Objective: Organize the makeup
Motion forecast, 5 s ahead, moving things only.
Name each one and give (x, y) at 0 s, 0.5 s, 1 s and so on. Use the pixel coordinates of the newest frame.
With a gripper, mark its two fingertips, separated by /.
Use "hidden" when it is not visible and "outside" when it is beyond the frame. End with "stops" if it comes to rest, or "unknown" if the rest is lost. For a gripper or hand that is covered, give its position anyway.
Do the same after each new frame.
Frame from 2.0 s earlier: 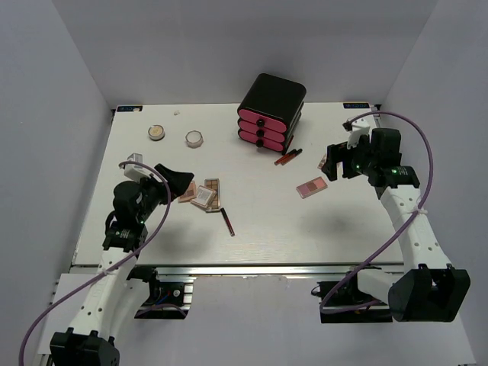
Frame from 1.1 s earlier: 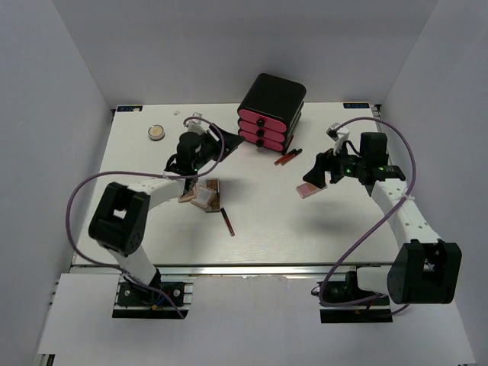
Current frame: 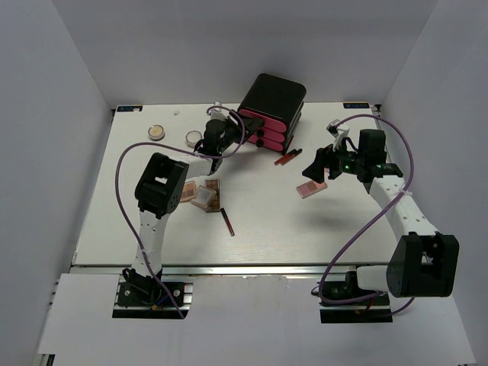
pink drawer with black knob: (268, 109) (265, 115) (262, 122) (259, 127) stops
square compact with white label: (203, 197) (203, 197) (203, 197) (203, 197) (203, 197) (203, 197) (203, 197) (204, 196) (205, 193) (208, 191) (237, 198)
robot's left gripper: (256, 128)/(262, 121) (259, 123)/(262, 118) (252, 135)/(255, 132) (245, 144)/(252, 137) (229, 147)/(241, 139) (190, 183)/(209, 171) (192, 202)/(209, 186) (196, 205)/(211, 190) (198, 201)/(213, 184) (201, 200)/(215, 183) (207, 189)/(212, 184)
robot's right gripper: (303, 172)/(316, 163) (303, 171)/(316, 163) (303, 171)/(316, 163) (304, 174)/(318, 164) (308, 183)/(323, 172) (305, 187)/(318, 174) stops

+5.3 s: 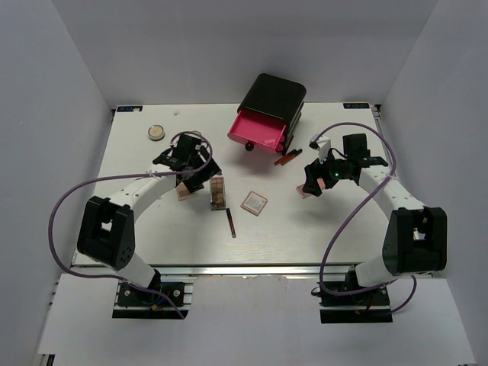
long brown eyeshadow palette: (217, 193) (216, 193) (218, 185) (225, 164) (236, 136) (243, 122) (243, 133) stops
robot's left gripper: (204, 185)/(220, 173) (204, 193)/(225, 190) (209, 193)/(223, 192) (217, 161)/(232, 160) (235, 107)/(250, 107) (237, 116)/(251, 119) (234, 127)/(250, 131) (229, 112)/(252, 115) (186, 147)/(206, 137) (187, 180)/(205, 168) (182, 190)/(200, 177)
robot's right gripper: (303, 189)/(317, 176) (303, 190)/(317, 177) (303, 191)/(317, 179) (303, 192)/(317, 179) (303, 191)/(316, 178) (303, 192)/(316, 179) (302, 192)/(316, 180) (305, 191)/(320, 179) (310, 177)/(322, 162) (318, 197)/(310, 177) (312, 199)/(304, 183)

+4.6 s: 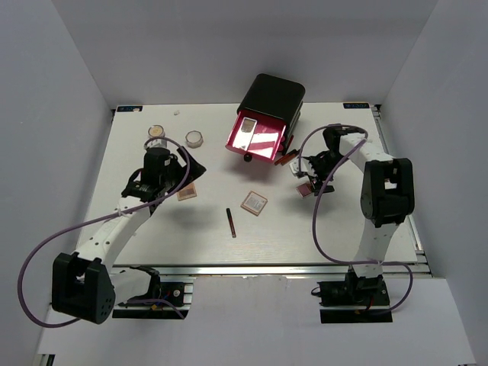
small peach square palette: (185, 190) (185, 190) (185, 190) (185, 190) (185, 190) (185, 190) (185, 190) (185, 190) (185, 189) (187, 191) (207, 163)
pink blush palette: (312, 188) (313, 188) (292, 161) hidden hidden hidden (260, 142) stops
robot's left gripper: (185, 181)/(204, 169) (181, 189)/(200, 177) (179, 190)/(198, 177) (178, 192)/(197, 180) (179, 192)/(198, 180) (181, 192)/(199, 180) (178, 207)/(197, 192) (173, 190)/(195, 186) (174, 192)/(194, 189) (178, 193)/(195, 188) (200, 165)/(218, 160)
robot's right gripper: (315, 195)/(306, 176) (311, 195)/(306, 186) (299, 162)/(293, 149) (271, 132)/(263, 121) (274, 140)/(265, 130) (272, 143)/(258, 126) (276, 128)/(284, 102) (288, 167)/(302, 147) (289, 163)/(305, 145) (296, 162)/(313, 144) (303, 156)/(309, 151)

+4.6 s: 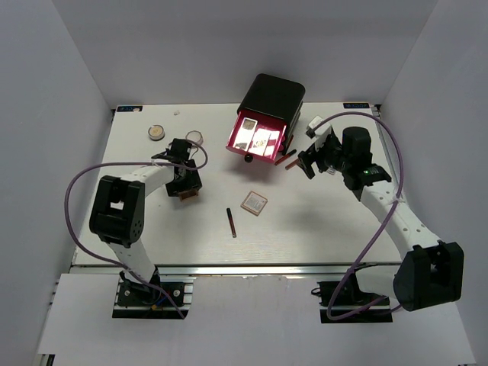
small peach square palette: (188, 191) (211, 157) (234, 123) (243, 138) stops
multicolour glitter palette: (329, 164) hidden hidden hidden hidden (329, 164) (329, 164) (329, 164) (329, 164) (313, 157) (270, 141)
robot's left gripper: (179, 194)/(196, 189) (207, 154)/(225, 149) (226, 123)/(244, 121) (235, 127)/(253, 127) (230, 123)/(253, 123) (205, 141)/(229, 137) (183, 184)/(206, 174) (183, 191)/(204, 180) (183, 192)/(204, 181) (181, 192)/(202, 180) (181, 194)/(201, 183)
robot's right gripper: (297, 162)/(314, 144) (305, 156)/(307, 154) (307, 166)/(313, 161) (305, 172)/(319, 161) (305, 169)/(322, 161) (312, 151)/(333, 152) (322, 155)/(343, 161) (321, 158)/(342, 164) (324, 159)/(339, 164) (318, 146)/(334, 149) (257, 136)/(274, 131)

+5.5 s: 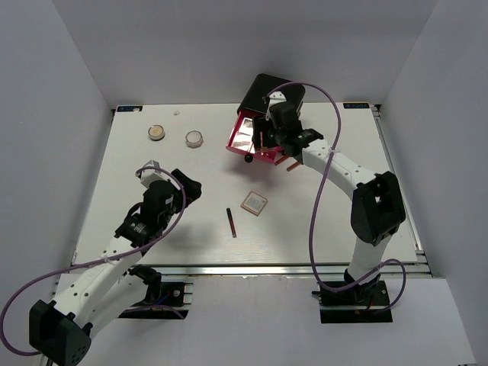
square compact with white label: (254, 203) (254, 203) (254, 203) (254, 203) (254, 203) (254, 203) (254, 203) (252, 200) hidden hidden (241, 137)
robot's left gripper: (179, 196)/(198, 184) (180, 196)/(198, 184) (182, 195)/(200, 183) (210, 195)/(228, 186) (240, 193)/(262, 197) (242, 195)/(263, 203) (244, 196)/(264, 206) (244, 197)/(261, 204) (245, 162)/(265, 166) (233, 124)/(252, 121) (236, 128)/(255, 126)
robot's right gripper: (254, 138)/(272, 135) (257, 135)/(274, 132) (255, 134)/(277, 130) (257, 138)/(273, 122) (295, 157)/(310, 144) (298, 160)/(313, 149) (299, 160)/(314, 149) (301, 161)/(316, 151) (302, 162)/(317, 151) (301, 166)/(314, 156) (301, 167)/(314, 157)

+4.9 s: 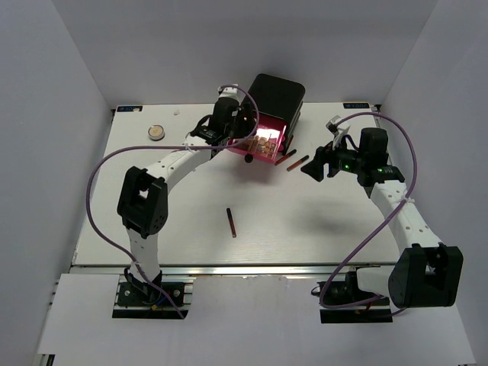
pink drawer with black knob: (257, 137) (257, 137) (257, 137) (257, 137) (257, 137) (257, 137) (257, 137) (258, 137) (259, 136) (264, 127) (271, 116)
long brown eyeshadow palette: (245, 134) (245, 134) (245, 134) (245, 134) (245, 134) (245, 134) (245, 134) (246, 134) (247, 134) (253, 123) (260, 112)
square compact with white label: (241, 136) (244, 139) (245, 141) (245, 141) (245, 141) (245, 141) (245, 141) (245, 141) (246, 141) (250, 129) (260, 116)
pink blush palette: (260, 142) (260, 142) (260, 142) (260, 142) (260, 142) (260, 142) (260, 142) (261, 142) (262, 141) (266, 131) (275, 119)
multicolour glitter palette: (266, 147) (266, 147) (266, 147) (266, 147) (266, 147) (266, 147) (266, 147) (267, 147) (269, 147) (272, 135) (280, 122)
robot's left gripper: (236, 127)/(255, 125) (234, 128)/(257, 126) (214, 143)/(220, 139) (232, 175)/(232, 174) (246, 168)/(247, 167) (252, 165)/(253, 164) (253, 164)/(254, 162) (253, 162)/(254, 161) (254, 161)/(255, 159) (256, 149)/(257, 147) (259, 127)/(261, 125)
robot's right gripper: (301, 167)/(314, 157) (301, 169)/(313, 158) (302, 157)/(313, 145) (301, 152)/(312, 143) (301, 151)/(312, 141) (301, 150)/(313, 140) (301, 150)/(313, 141) (301, 150)/(313, 141) (301, 152)/(313, 142) stops

